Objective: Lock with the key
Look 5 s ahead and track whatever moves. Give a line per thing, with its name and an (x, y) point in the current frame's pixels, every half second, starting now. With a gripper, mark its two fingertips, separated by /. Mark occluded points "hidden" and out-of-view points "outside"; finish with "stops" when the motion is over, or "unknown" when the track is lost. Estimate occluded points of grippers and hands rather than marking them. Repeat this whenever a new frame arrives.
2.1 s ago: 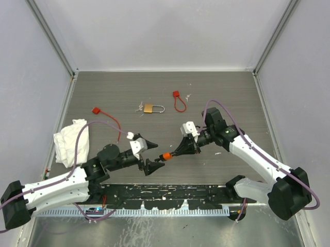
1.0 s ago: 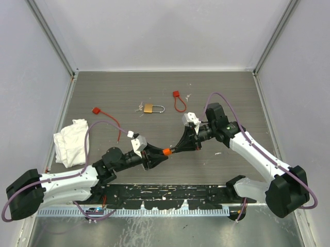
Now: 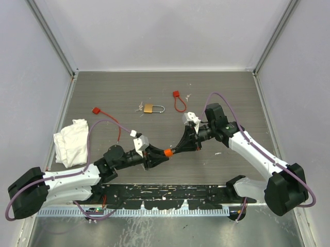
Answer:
orange and black padlock: (169, 152) (168, 153) (169, 154) (169, 154) (168, 153) (172, 151) (175, 149) stops
black-headed keys: hidden hidden (159, 164) (159, 164) (159, 162) (163, 158) (166, 157) stops
robot's left gripper: (167, 154)/(169, 157) (167, 154)/(168, 158) (170, 156)/(171, 159) (168, 157)/(169, 160) (165, 144)/(169, 154) (150, 143)/(158, 154) (147, 144)/(155, 153) (149, 148)/(157, 155) (151, 148)/(159, 154) (158, 151)/(165, 158) (166, 151)/(168, 154)
robot's right gripper: (175, 151)/(174, 150) (174, 152)/(174, 151) (174, 155)/(174, 154) (169, 155)/(169, 154) (172, 151)/(172, 150) (178, 148)/(178, 147) stops

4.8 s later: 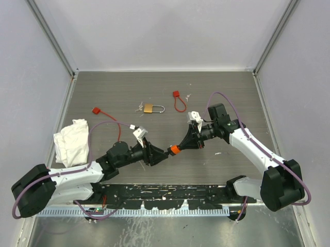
orange and black padlock: (175, 149) (175, 147) (176, 143) (178, 138) (183, 132) (191, 127) (199, 122) (204, 120) (205, 122) stops
black-headed keys: (166, 154) (162, 156) (157, 156) (156, 157) (162, 155) (180, 146) (196, 137) (204, 129) (203, 133) stops
robot's left gripper: (164, 152)/(168, 155) (168, 154)/(169, 154) (153, 155)/(153, 155) (153, 154)/(153, 154) (160, 149)/(161, 150) (183, 139)/(184, 140) (198, 133)/(198, 133) (205, 126)/(205, 126) (202, 125)/(207, 124) (192, 124)/(200, 125) (160, 134)/(172, 138)
robot's right gripper: (179, 147)/(179, 146) (180, 148)/(180, 147) (183, 141)/(182, 140) (183, 136)/(183, 135) (187, 131)/(188, 130) (195, 127)/(196, 126) (204, 121)/(205, 120) (207, 121)/(208, 121) (207, 123)/(211, 124) (212, 117)/(219, 117) (213, 110)/(220, 106)

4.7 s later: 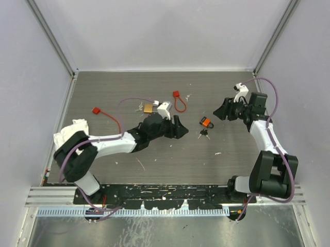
robot's left gripper: (179, 128)/(188, 130) (144, 132)/(160, 137) (129, 134)/(145, 136) (122, 132)/(136, 127) (121, 130)/(133, 124) (118, 128)/(129, 120) (116, 125)/(127, 116) (110, 123)/(122, 112) (100, 115)/(111, 106) (100, 116)/(107, 111) (102, 117)/(107, 114)
robot's right gripper: (214, 113)/(221, 111) (209, 110)/(215, 104) (198, 117)/(201, 111) (198, 118)/(201, 112) stops

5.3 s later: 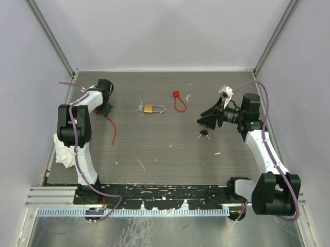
red cable lock with key: (107, 122) (107, 131) (118, 133) (133, 134) (149, 140) (159, 143) (169, 142) (178, 140) (182, 139) stops
robot's left gripper: (104, 116)/(105, 115) (104, 121)/(104, 121) (115, 120)/(116, 120) (135, 128)/(135, 128) (152, 138)/(152, 138) (163, 141)/(163, 141) (172, 140)/(173, 140) (182, 138)/(183, 138) (186, 135)/(187, 136) (180, 134)/(190, 139) (171, 137)/(182, 147)
robot's right gripper: (198, 120)/(201, 114) (198, 120)/(201, 114) (197, 120)/(201, 114) (197, 120)/(200, 114) (197, 120)/(200, 114) (196, 121)/(198, 115) (194, 122)/(196, 116) (188, 127)/(191, 119) (184, 126)/(186, 123) (184, 126)/(185, 124) (184, 129)/(185, 126)

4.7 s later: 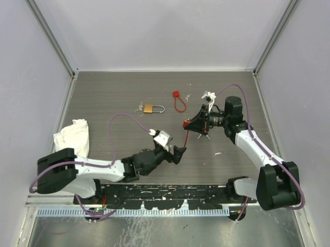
red cable lock with key: (184, 139) (183, 141) (179, 141) (171, 143) (166, 147) (165, 152) (166, 152) (167, 152) (167, 151) (164, 149) (163, 146)
robot's left gripper: (173, 137)/(186, 146) (177, 139)/(187, 151) (186, 135)/(190, 139) (187, 138)/(188, 139) (176, 148)/(176, 149) (178, 152)/(178, 153) (178, 155)/(179, 155) (179, 154)/(179, 155) (179, 153)/(179, 154) (174, 150)/(174, 151) (173, 145)/(174, 146)
robot's right gripper: (184, 127)/(185, 125) (184, 131)/(184, 128) (183, 132)/(183, 129) (185, 134)/(185, 124) (192, 141)/(190, 127) (189, 148)/(187, 140) (188, 147)/(187, 139) (187, 144)/(187, 142) (187, 143)/(186, 141) (188, 147)/(186, 136) (187, 146)/(185, 134)

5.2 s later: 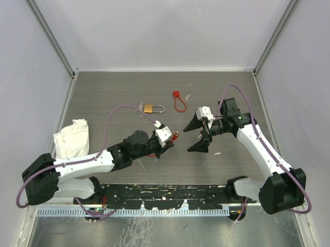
robot's left gripper: (173, 143)/(174, 144) (173, 141)/(173, 142) (172, 138)/(173, 138) (174, 136)/(174, 137) (176, 137)/(177, 137) (180, 139)/(180, 140) stops
robot's right gripper: (187, 149)/(183, 131) (187, 149)/(182, 131) (184, 147)/(182, 132) (178, 144)/(179, 134) (177, 137)/(177, 129) (176, 135)/(177, 129) (176, 134)/(177, 130) (177, 135)/(177, 132) (176, 136)/(177, 132) (176, 137)/(176, 132) (177, 136)/(178, 127)

